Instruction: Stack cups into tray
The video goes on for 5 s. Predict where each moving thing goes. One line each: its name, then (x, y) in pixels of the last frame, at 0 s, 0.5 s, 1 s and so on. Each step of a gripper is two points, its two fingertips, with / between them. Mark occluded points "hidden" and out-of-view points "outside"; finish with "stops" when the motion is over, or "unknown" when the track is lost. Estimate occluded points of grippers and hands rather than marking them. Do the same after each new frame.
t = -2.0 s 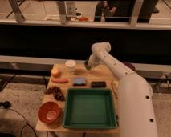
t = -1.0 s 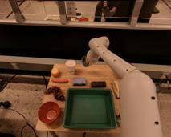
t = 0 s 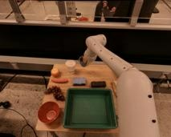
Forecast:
dark shiny cup: (83, 62) (82, 62) (81, 62) (80, 62) (80, 62) (79, 62) (78, 61) (78, 61) (77, 61) (76, 61) (75, 61)
robot's right gripper: (86, 64)/(85, 63) (85, 64)/(84, 64) (84, 64)/(83, 64) (84, 64)/(83, 64) (84, 64)/(83, 64) (83, 64)/(82, 63) (83, 63)/(82, 63) (82, 63)/(81, 62) (82, 63)/(81, 62) (81, 62)/(80, 62) (80, 63)/(79, 62)

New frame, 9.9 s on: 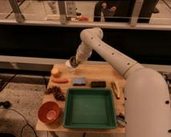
dark shiny cup: (74, 62) (75, 63) (76, 63) (77, 64) (78, 65) (80, 66) (83, 68) (85, 70) (85, 73) (86, 77) (89, 81)
robot's right gripper: (79, 63)/(78, 63) (80, 64)/(79, 64) (81, 64)/(80, 64) (83, 65)/(82, 65) (83, 66)/(82, 66) (85, 67)/(84, 67) (87, 69)/(86, 69) (90, 71)/(88, 71) (90, 74)/(89, 74) (91, 78)/(90, 78) (93, 82)/(92, 82)

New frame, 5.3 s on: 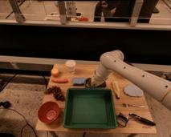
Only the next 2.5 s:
dark shiny cup: (90, 83) (91, 88) (92, 92) (93, 95) (95, 98) (96, 100)
robot's right gripper: (94, 85)/(93, 85) (95, 90)/(94, 90) (97, 94)/(95, 94) (98, 97)/(97, 97) (99, 100)/(98, 100) (100, 103)/(99, 103)

